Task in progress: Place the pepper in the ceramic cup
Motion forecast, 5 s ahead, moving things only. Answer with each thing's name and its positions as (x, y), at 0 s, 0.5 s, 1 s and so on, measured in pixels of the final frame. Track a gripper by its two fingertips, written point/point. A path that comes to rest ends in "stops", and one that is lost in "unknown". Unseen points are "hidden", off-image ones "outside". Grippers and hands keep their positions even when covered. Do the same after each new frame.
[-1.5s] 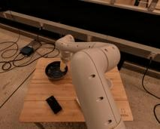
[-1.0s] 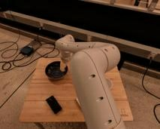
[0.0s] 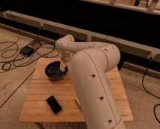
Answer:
robot's right gripper: (63, 72)/(71, 62) (63, 72)/(71, 62) (63, 72)/(71, 62) (64, 73)/(72, 63) (70, 77)/(79, 67) (76, 81)/(86, 71) (79, 84)/(90, 74) (85, 85)/(95, 75) (89, 86)/(97, 75) (91, 85)/(98, 74) (89, 83)/(95, 71)

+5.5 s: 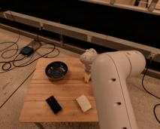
red chili pepper: (90, 79) (92, 78) (95, 75) (96, 71) (97, 68) (99, 69) (100, 76) (103, 81) (103, 82) (103, 81) (104, 82)
robot's right gripper: (87, 82)/(93, 72) (90, 78)/(92, 75) (91, 75)/(92, 74) (90, 71)/(91, 70) (92, 66)/(92, 66) (89, 67)/(90, 66) (91, 73)/(91, 72) (97, 76)/(98, 75) (95, 75)/(96, 75) (96, 75)/(97, 75) (96, 76)/(99, 75)

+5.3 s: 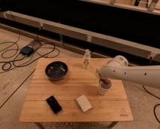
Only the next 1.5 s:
red chili pepper: (105, 82) (105, 84) (106, 85) (106, 86)
robot's right gripper: (94, 78)/(101, 73) (92, 81)/(105, 72) stops

